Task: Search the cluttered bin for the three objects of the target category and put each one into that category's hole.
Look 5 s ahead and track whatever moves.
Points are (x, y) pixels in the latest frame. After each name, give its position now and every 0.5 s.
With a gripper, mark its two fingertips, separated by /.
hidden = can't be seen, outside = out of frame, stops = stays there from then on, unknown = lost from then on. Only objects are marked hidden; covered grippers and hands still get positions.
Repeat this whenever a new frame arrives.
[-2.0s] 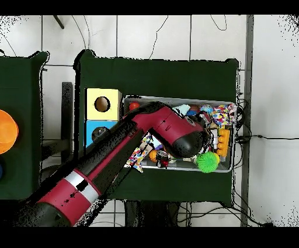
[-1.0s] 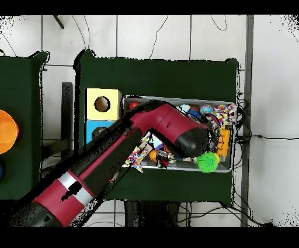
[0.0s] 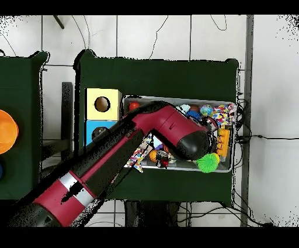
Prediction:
blue spiky ball: (193, 117) (193, 117) (193, 117) (193, 117) (193, 117) (193, 117) (194, 117) (194, 117) (194, 120) (194, 122) (193, 125)
gripper: (200, 125)/(208, 118) (194, 124)/(202, 118) (189, 121)/(198, 116) (191, 115)/(200, 111) (187, 119)/(196, 115) (184, 122)/(193, 119) (186, 118)/(195, 116) (189, 113)/(198, 111) (187, 115)/(195, 112) (188, 118)/(188, 118) (191, 120)/(191, 120)

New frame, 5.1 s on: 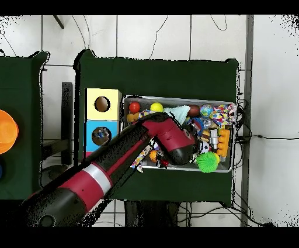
blue spiky ball: (192, 125) (189, 131) (184, 138) hidden hidden hidden (181, 159) stops
gripper: (192, 120)/(192, 120) (191, 119)/(191, 119) (180, 132)/(180, 132) (171, 143)/(171, 143) (170, 148)/(170, 148) (167, 151)/(172, 147) (167, 152)/(174, 146) (171, 146)/(178, 140) (176, 134)/(184, 129) (189, 126)/(197, 122) (193, 124)/(202, 121)

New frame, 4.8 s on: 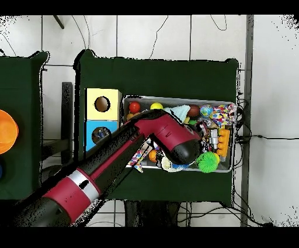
gripper: (193, 125)/(202, 121) (193, 124)/(202, 121) (195, 124)/(203, 120) (200, 122)/(208, 118) (202, 120)/(209, 117) (199, 121)/(207, 118) (194, 123)/(202, 119) (196, 129)/(200, 122) (198, 129)/(201, 122) (199, 128)/(204, 121) (202, 122)/(209, 118)

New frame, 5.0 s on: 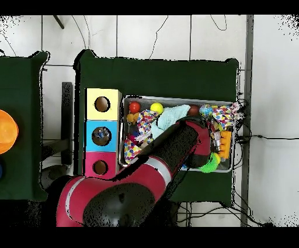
silver patterned ball: (203, 122) hidden hidden hidden hidden hidden (198, 116) stops
gripper: (202, 122)/(209, 118) (196, 121)/(202, 116) (194, 121)/(200, 116) (197, 116)/(197, 116) (195, 115)/(195, 115) (191, 117)/(191, 117) (187, 115)/(187, 115) (194, 109)/(194, 109) (197, 116)/(197, 116) (205, 125)/(205, 125) (207, 126)/(207, 126)

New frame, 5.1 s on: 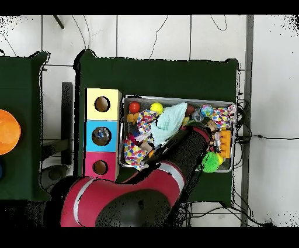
blue globe ball: (206, 110) (207, 112) (203, 110) (202, 110) (200, 111) (199, 111) (200, 110) (201, 110) (202, 110) (204, 110) (207, 110)
gripper: (201, 124)/(201, 124) (186, 115)/(186, 115) (187, 115)/(187, 115) (189, 121)/(189, 121) (191, 125)/(191, 125) (190, 127)/(196, 121) (195, 123)/(202, 119) (192, 119)/(200, 116) (192, 125)/(198, 120) (193, 124)/(199, 119) (193, 118)/(201, 115)

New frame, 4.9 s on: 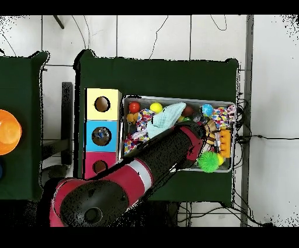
silver patterned ball: (197, 119) hidden hidden hidden hidden hidden hidden hidden (180, 131) (174, 128) (166, 127)
blue globe ball: (207, 110) (205, 110) (204, 110) (201, 112) (201, 118) (201, 122) stops
gripper: (193, 118)/(201, 116) (193, 116)/(197, 114) (193, 116)/(198, 115) (194, 121)/(198, 119) (195, 121)/(199, 118) (201, 123)/(205, 121) (201, 124)/(206, 122) (186, 129)/(191, 126) (174, 128)/(179, 125) (168, 124)/(173, 121) (161, 123)/(166, 120)

